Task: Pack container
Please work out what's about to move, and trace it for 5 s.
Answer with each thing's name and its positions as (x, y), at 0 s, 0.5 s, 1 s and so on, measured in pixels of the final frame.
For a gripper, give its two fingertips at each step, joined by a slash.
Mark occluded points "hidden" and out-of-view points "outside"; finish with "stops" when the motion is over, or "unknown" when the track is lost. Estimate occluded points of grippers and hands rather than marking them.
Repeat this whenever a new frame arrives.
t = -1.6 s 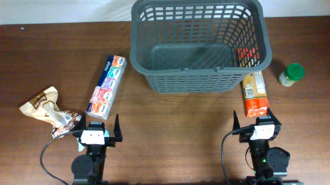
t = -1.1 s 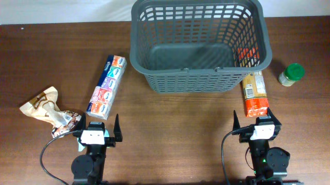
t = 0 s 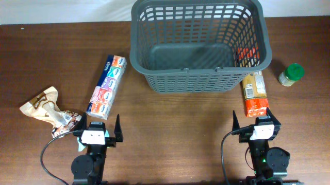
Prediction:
robot's left gripper: (89, 113)/(117, 115) (95, 119)/(124, 125) (107, 113)/(134, 125) (84, 118)/(116, 120) (91, 113)/(120, 111) (99, 121)/(130, 125) (93, 118)/(125, 122) stops
robot's right gripper: (235, 112)/(264, 109) (239, 113)/(268, 110) (234, 98)/(263, 92) (265, 75)/(302, 77) (299, 70)/outside (318, 69)/outside (311, 68)/outside (310, 61)/outside (301, 49)/(322, 66) (291, 69)/(312, 83) (290, 65)/(311, 78)

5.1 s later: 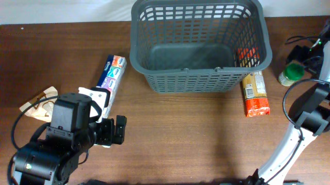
green-lidded jar: (291, 75) (291, 75) (291, 75) (291, 75) (291, 75) (291, 75) hidden hidden (212, 38) hidden hidden
robot's right gripper: (288, 64)/(309, 77) (282, 62)/(304, 73) (283, 64)/(305, 76) (281, 68)/(302, 80) (277, 74)/(297, 85) (281, 76)/(293, 83) (311, 34)/(325, 44) outside (201, 29)/(217, 30) (202, 58)/(217, 58) (202, 72)/(215, 72)

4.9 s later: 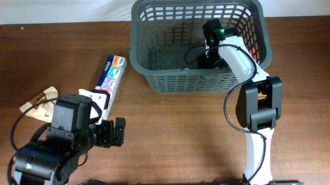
robot's right gripper: (202, 72)/(215, 72) (198, 61)/(220, 60) (262, 7)/(295, 16) (299, 41)/(328, 52) (273, 60)/(295, 69) (265, 66)/(285, 75) (268, 61)/(286, 72) (269, 72)/(287, 83) (254, 78)/(275, 86) (250, 81)/(272, 86) (244, 85)/(266, 89)

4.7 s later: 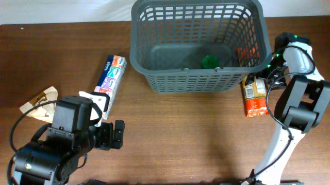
green-lidded jar: (210, 66) (206, 66) (206, 66) (206, 66) (206, 66) (206, 66) (199, 59) (191, 52) (184, 45) (170, 49) (169, 49)
orange spaghetti packet: (253, 82) (253, 82) (258, 77) (317, 41) (271, 8) (226, 13) (222, 26) (218, 40) (213, 53) stops
robot's left gripper: (91, 123)/(123, 126) (91, 123)/(123, 126) (91, 124)/(123, 127) (91, 122)/(123, 125) (91, 120)/(124, 123) (91, 120)/(123, 123) (91, 120)/(123, 123) (91, 120)/(123, 123) (91, 120)/(123, 123) (91, 120)/(123, 123) (89, 106)/(122, 108)
robot's right gripper: (247, 85)/(268, 90) (243, 87)/(265, 91) (257, 86)/(258, 87) (313, 51)/(315, 52) (262, 12)/(264, 12) (223, 21)/(224, 21) (215, 36)/(218, 36) (210, 38)/(225, 36) (214, 16)/(241, 13) (322, 5)/outside outside

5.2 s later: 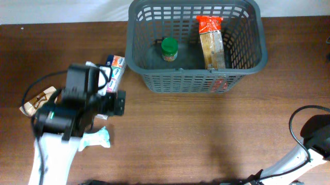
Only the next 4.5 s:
colourful tissue multipack: (107, 87) (107, 87) (107, 87) (107, 85) (94, 57) (108, 15) (166, 15) (178, 23) (187, 33) (186, 50)
robot's left gripper: (90, 95)/(121, 98) (73, 90)/(100, 88) (96, 92)/(118, 93) (99, 96)/(119, 97) (98, 82)/(101, 82) outside (165, 11)/(169, 14) (179, 33)/(182, 35) (179, 42)/(182, 44) (174, 40)/(189, 48)
robot's right gripper: (329, 62)/outside (321, 70)/outside stops

